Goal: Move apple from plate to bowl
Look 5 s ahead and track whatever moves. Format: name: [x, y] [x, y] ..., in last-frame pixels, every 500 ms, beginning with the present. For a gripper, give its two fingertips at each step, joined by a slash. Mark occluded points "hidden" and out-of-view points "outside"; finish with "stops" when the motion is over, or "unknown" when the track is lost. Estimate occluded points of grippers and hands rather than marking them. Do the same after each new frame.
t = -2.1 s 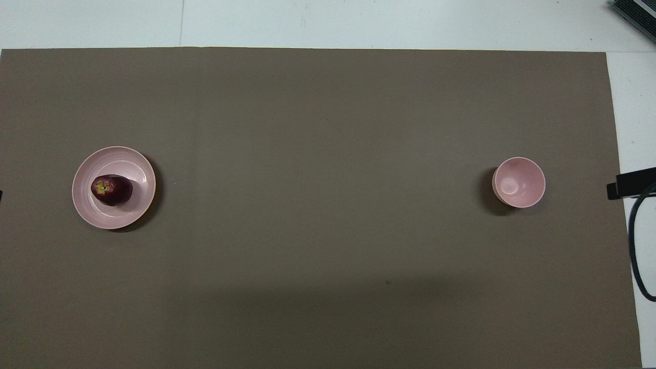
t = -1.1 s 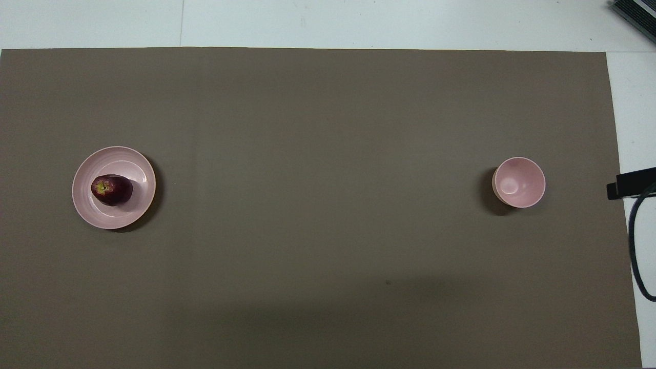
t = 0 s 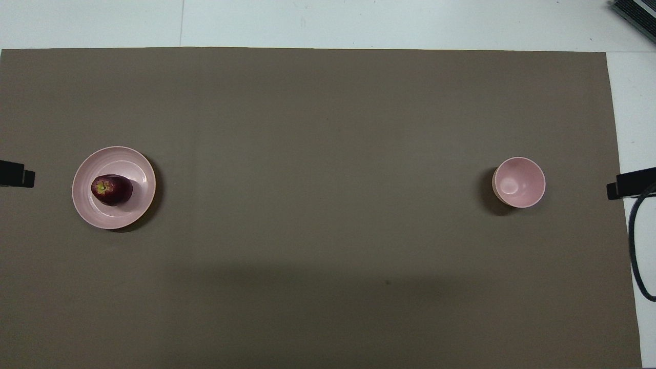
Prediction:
dark red apple: [112, 190] [112, 190] [112, 190] [112, 190] [112, 190] [110, 190] [113, 186] [151, 182] [233, 184] [295, 184] [340, 194]
robot's left gripper: [34, 180]/outside [97, 179]/[48, 176] [113, 175]/[71, 172] [126, 179]/[88, 178] [129, 186]/[92, 186] [127, 186]/[96, 186] [128, 181]/[97, 181] [167, 175]/[135, 175] [251, 178]/[223, 184] [318, 173]/[294, 185] [359, 182]/[336, 197]
robot's right gripper: outside/[613, 192] outside/[613, 192] outside/[613, 192] outside/[613, 192] outside/[613, 192] outside/[613, 192] outside/[612, 192] [624, 195]/[569, 194] [551, 205]/[510, 200] [500, 207]/[469, 184] [451, 196]/[430, 156]

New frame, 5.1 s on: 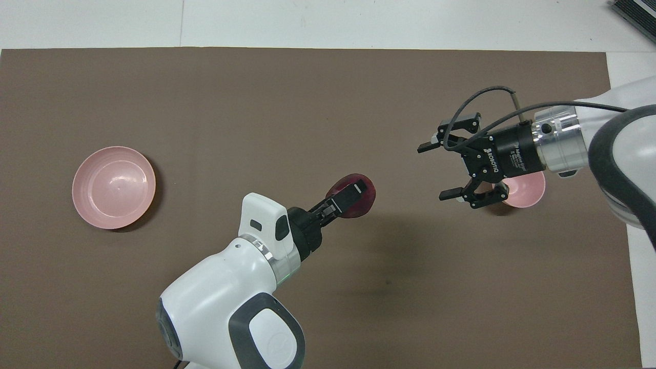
dark red apple: [351, 196] [361, 188] [366, 188] [370, 189] [374, 190] [398, 186] [450, 180] [499, 183] [521, 178] [532, 173] [529, 174]
robot's left gripper: [363, 183]/[341, 198] [372, 174]/[350, 191] [378, 174]/[355, 190] [383, 176]/[359, 191] [385, 177]/[361, 191] [397, 178]/[372, 193] [395, 175]/[366, 193] [364, 167]/[337, 185] [315, 151]/[289, 167] [278, 145]/[250, 155] [220, 165]/[188, 166]
robot's right gripper: [440, 194]/[419, 151] [398, 202]/[375, 161] [393, 202]/[370, 161] [391, 206]/[368, 164] [386, 202]/[368, 169] [402, 200]/[383, 169] [460, 184]/[442, 157] [514, 182]/[487, 169] [551, 161]/[520, 158] stops

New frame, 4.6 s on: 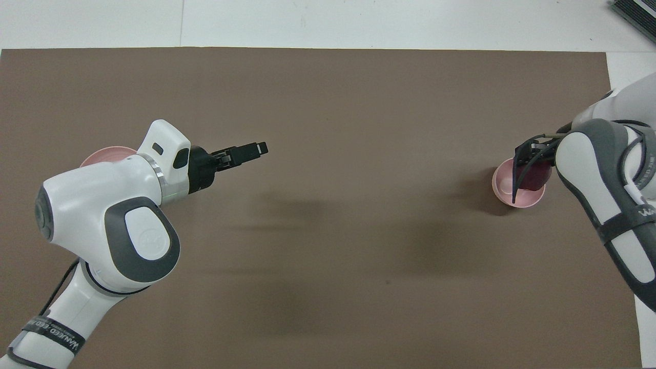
dark red apple: [532, 172] [528, 175] [525, 177] [521, 178] stops
robot's left gripper: [266, 146]/[238, 155] [191, 173]/[156, 170] [75, 177]/[20, 164] [17, 180]/outside [11, 178]/outside [11, 186]/outside [26, 190]/outside [24, 191]/outside [24, 191]/outside [26, 191]/outside [29, 193]/outside
robot's right gripper: [548, 162]/[519, 161] [545, 163]/[517, 162] [541, 167]/[513, 165] [538, 167]/[511, 165] [537, 168]/[509, 166] [535, 168]/[508, 167] [534, 170]/[507, 169] [534, 170]/[507, 169] [539, 169]/[504, 168] [542, 163]/[506, 162] [561, 144]/[521, 144]

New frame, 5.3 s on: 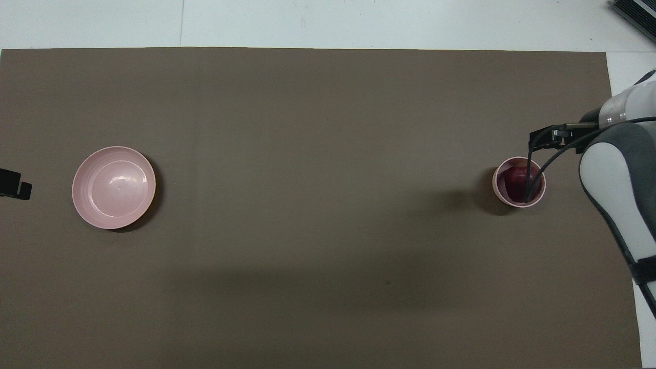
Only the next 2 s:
robot's right gripper: [579, 148]/[535, 146] [627, 167]/[571, 164] outside/[622, 197] outside/[631, 206] outside/[631, 207]

